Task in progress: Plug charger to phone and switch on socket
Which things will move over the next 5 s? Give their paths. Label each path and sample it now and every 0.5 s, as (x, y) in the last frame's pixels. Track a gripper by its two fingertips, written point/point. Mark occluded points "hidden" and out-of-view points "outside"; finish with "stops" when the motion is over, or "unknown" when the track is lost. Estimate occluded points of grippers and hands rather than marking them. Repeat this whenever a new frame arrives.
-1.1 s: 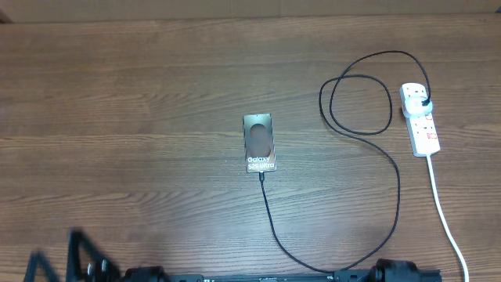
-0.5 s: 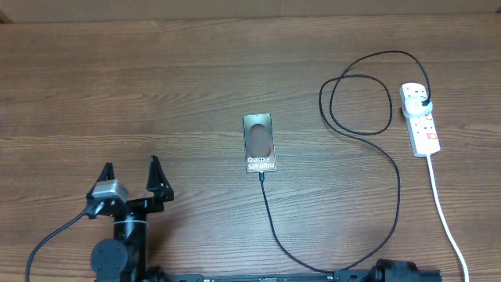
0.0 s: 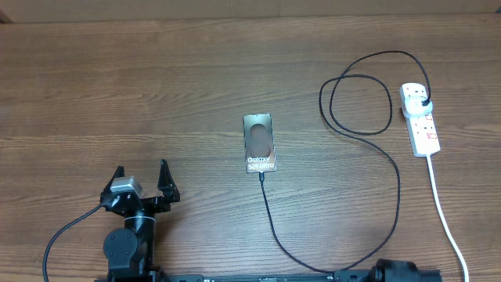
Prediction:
robot's right gripper: outside outside outside outside (376, 171)/(425, 149) (366, 155)/(406, 146) (363, 157)/(399, 156) (363, 157)/(400, 156) (364, 157)/(404, 156) stops

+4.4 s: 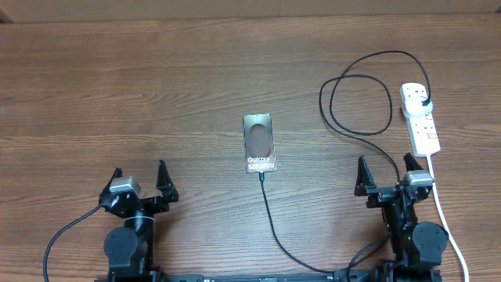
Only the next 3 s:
robot's right gripper: (363, 158)/(405, 155) (362, 158)/(405, 155) (362, 158)/(405, 155) (349, 162)/(391, 153) stops

